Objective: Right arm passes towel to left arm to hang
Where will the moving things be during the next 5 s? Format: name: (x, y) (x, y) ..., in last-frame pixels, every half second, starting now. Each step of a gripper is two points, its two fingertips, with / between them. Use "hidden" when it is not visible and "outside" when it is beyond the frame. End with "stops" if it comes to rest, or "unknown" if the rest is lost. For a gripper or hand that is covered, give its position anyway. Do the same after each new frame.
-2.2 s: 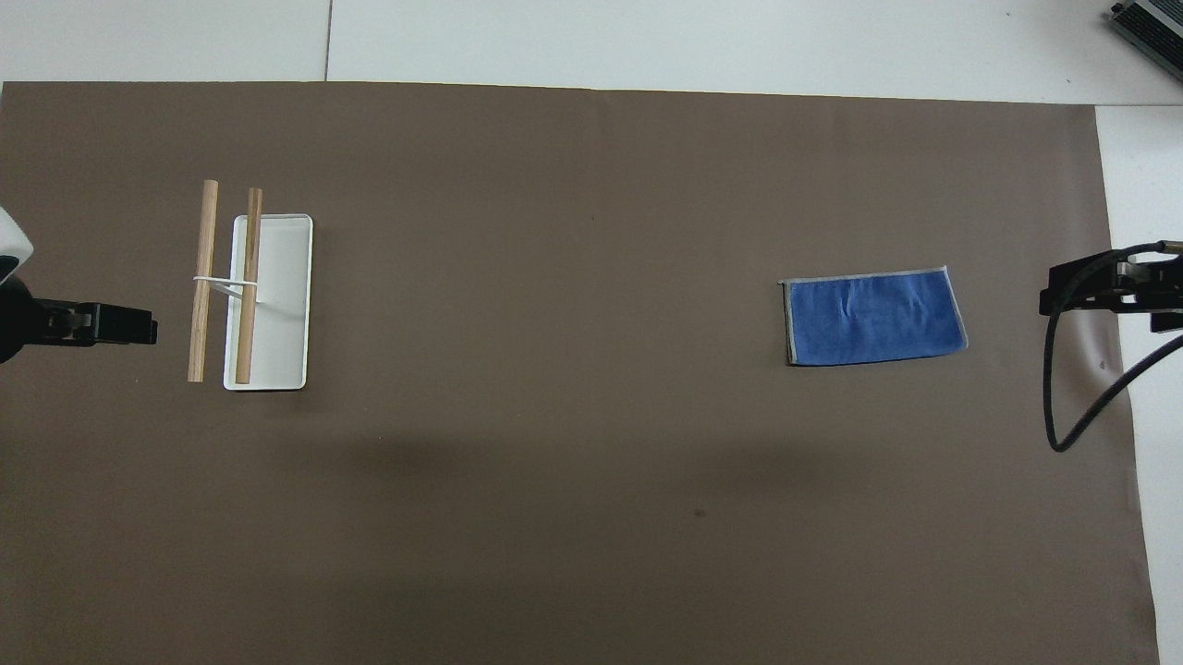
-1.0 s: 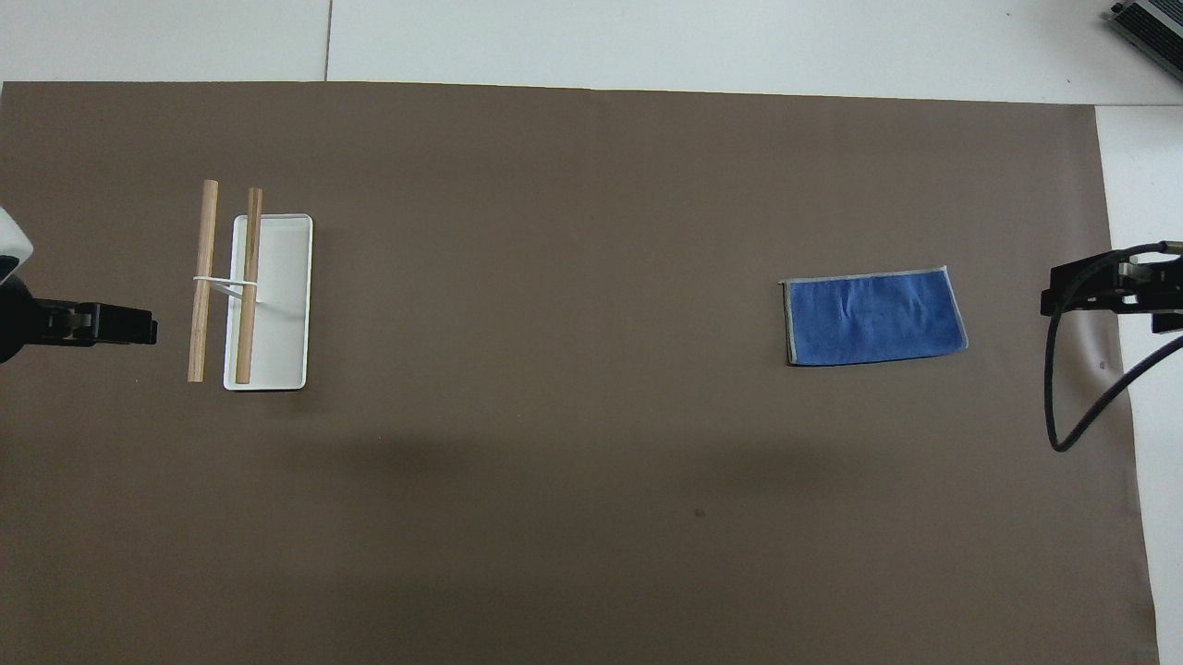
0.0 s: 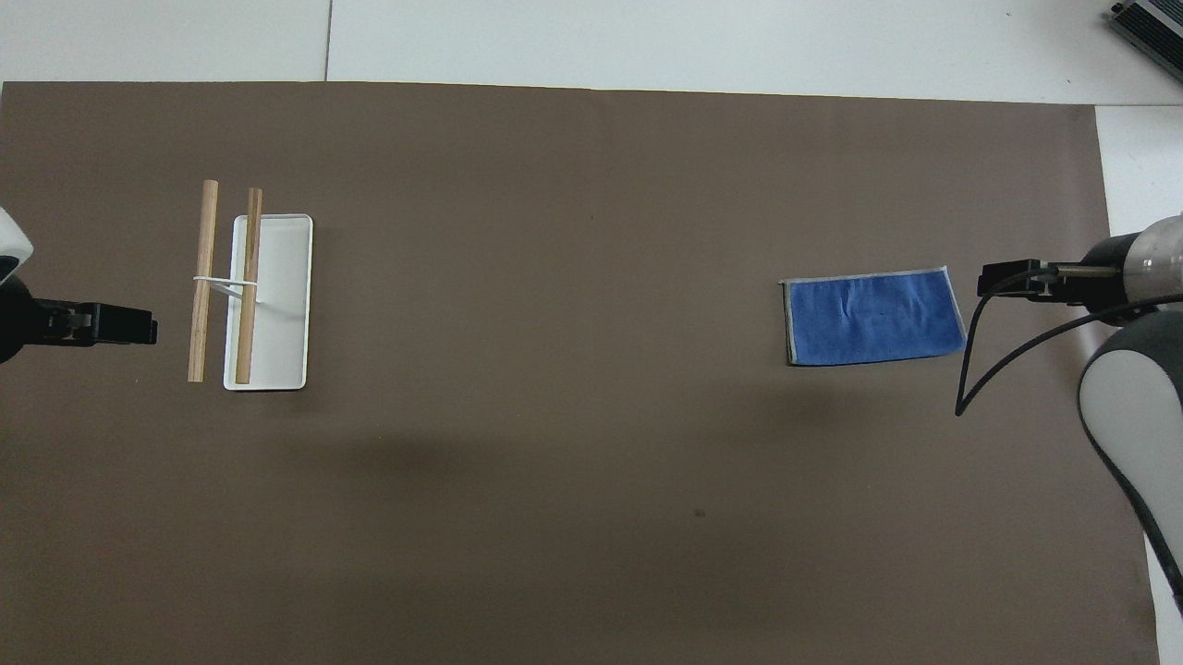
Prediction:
blue towel: (874, 318) (874, 318) (874, 318) (874, 318) (874, 317) (874, 314) (861, 307) (820, 283) (731, 269) (667, 250) (592, 262)
robot's left gripper: (147, 331)/(49, 331) (147, 331)/(49, 331) (147, 331)/(49, 331) (147, 331)/(49, 331) (147, 331)/(49, 331) (147, 331)/(49, 331) (147, 331)/(49, 331) (147, 331)/(49, 331) (147, 331)/(49, 331) (154, 331)/(57, 330) (201, 335)/(104, 339)
robot's right gripper: (1067, 295)/(982, 287) (1011, 295)/(937, 295) (964, 297)/(898, 299) (938, 308)/(876, 311) (929, 315)/(868, 319) (905, 313)/(886, 314) (889, 309)/(881, 310) (846, 280)/(838, 280) (738, 274)/(729, 274) (669, 250)/(660, 245) (596, 260)/(589, 252)

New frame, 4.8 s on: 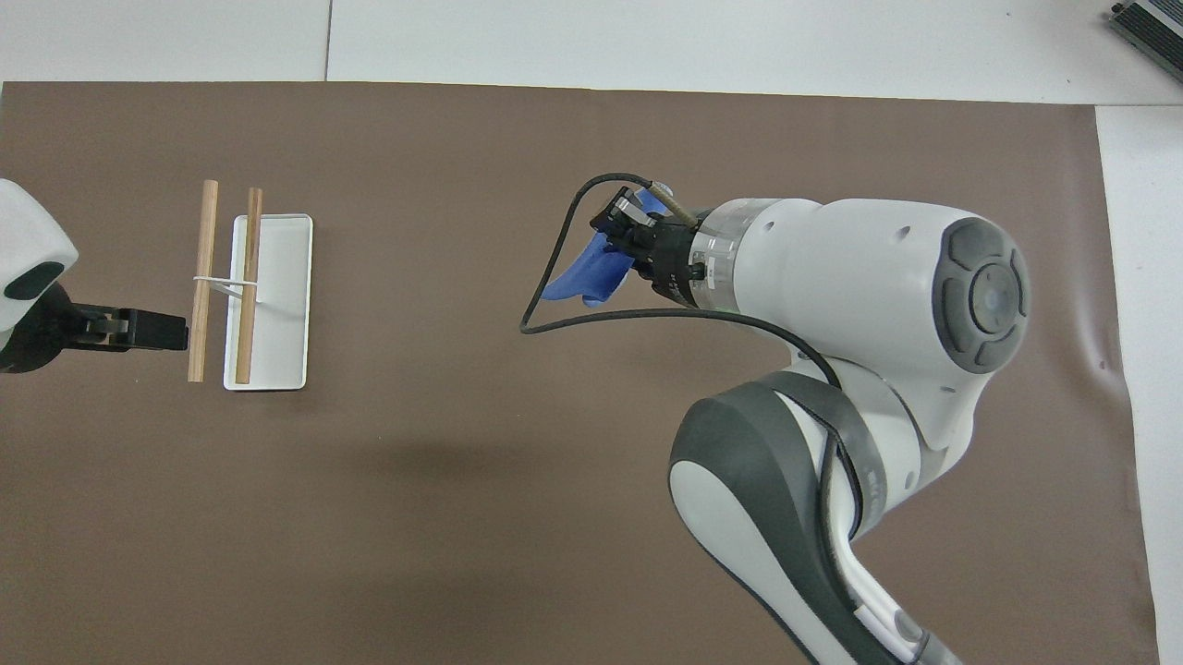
blue towel: (608, 257) (557, 272) (547, 281) (545, 283) (545, 283) (545, 283) (539, 283) (533, 283) (516, 297) (502, 289) (386, 248)
robot's left gripper: (177, 336)/(79, 333) (278, 319)/(199, 360) (339, 288)/(307, 366) (434, 267)/(430, 349) (472, 255)/(477, 333) (476, 243)/(491, 323) (479, 251)/(489, 295) (479, 260)/(483, 275) (470, 254)/(470, 256) (471, 229)/(471, 231) (351, 196)/(351, 197)
robot's right gripper: (617, 248)/(609, 240) (559, 267)/(552, 258) (552, 272)/(545, 263) (550, 274)/(543, 265) (550, 274)/(543, 265) (550, 274)/(543, 266) (549, 274)/(543, 266) (550, 274)/(543, 266) (553, 280)/(540, 263) (596, 304)/(543, 238) (751, 299)/(685, 241)

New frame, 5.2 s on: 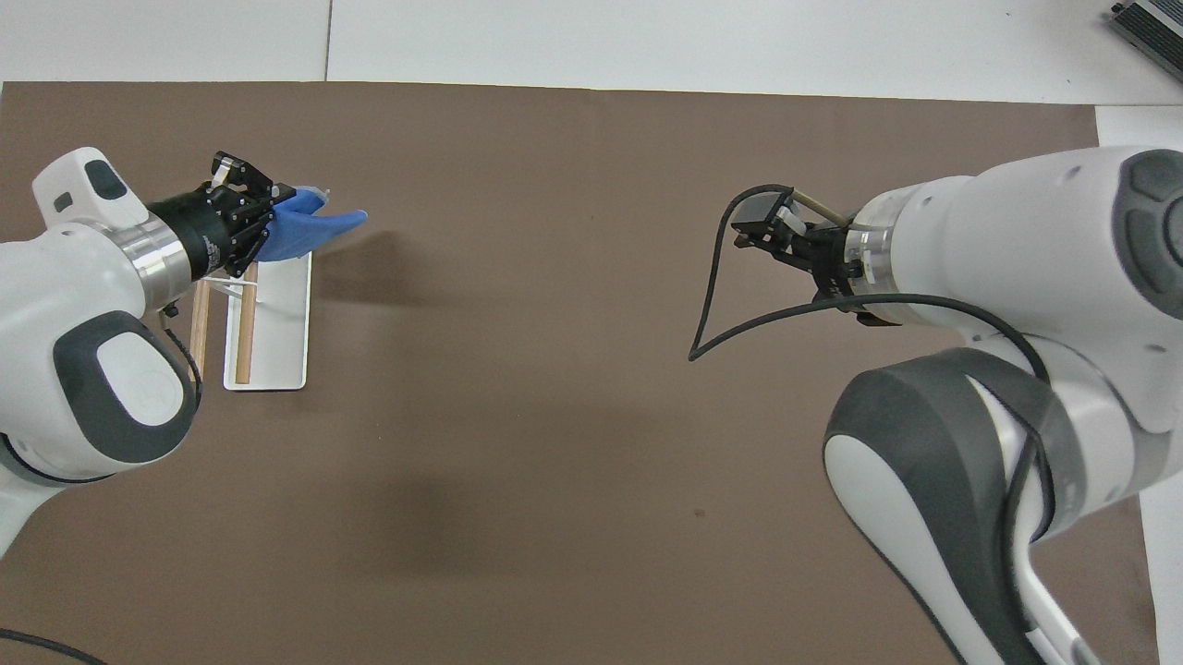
blue towel: (301, 225) (234, 226) (215, 238) (219, 243) (224, 248) (225, 248) (242, 254) stops
robot's left gripper: (280, 188)/(280, 190) (152, 174)/(152, 176) (113, 198)/(112, 200) (108, 211)/(108, 213) (121, 206)/(120, 208) (125, 204)/(124, 209) (99, 185)/(80, 222) (64, 165)/(36, 203) (80, 200)/(34, 229) (148, 273)/(87, 284) (168, 276)/(105, 284)
robot's right gripper: (820, 291)/(749, 239) (937, 277)/(852, 249) (985, 293)/(895, 271) (1016, 299)/(922, 280) (1038, 294)/(942, 277) (1071, 296)/(970, 278) (1118, 305)/(1012, 283) (1132, 328)/(1027, 303) (1126, 330)/(1020, 305) (1134, 332)/(1029, 306) (1121, 327)/(1018, 312)

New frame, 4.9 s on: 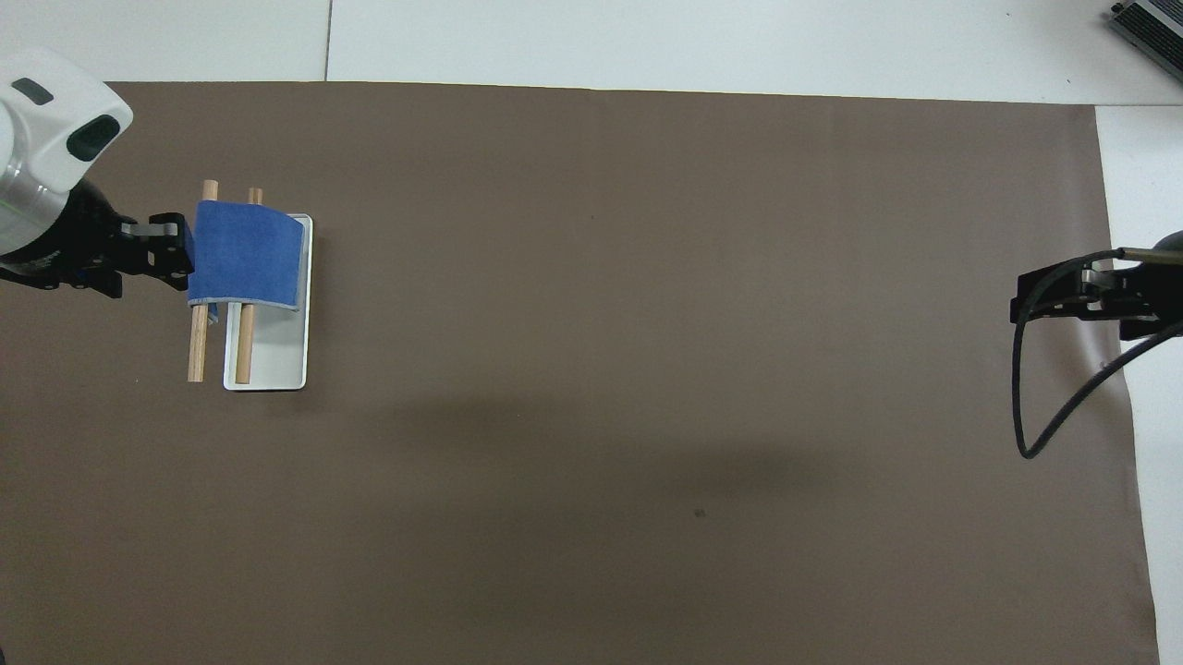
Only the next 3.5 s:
robot's left gripper: (184, 279)/(121, 286) (106, 282)/(45, 289) (121, 307)/(63, 314) (133, 334)/(77, 339) (160, 322)/(91, 326) (173, 294)/(104, 292) (181, 292)/(82, 293) (183, 292)/(84, 291)

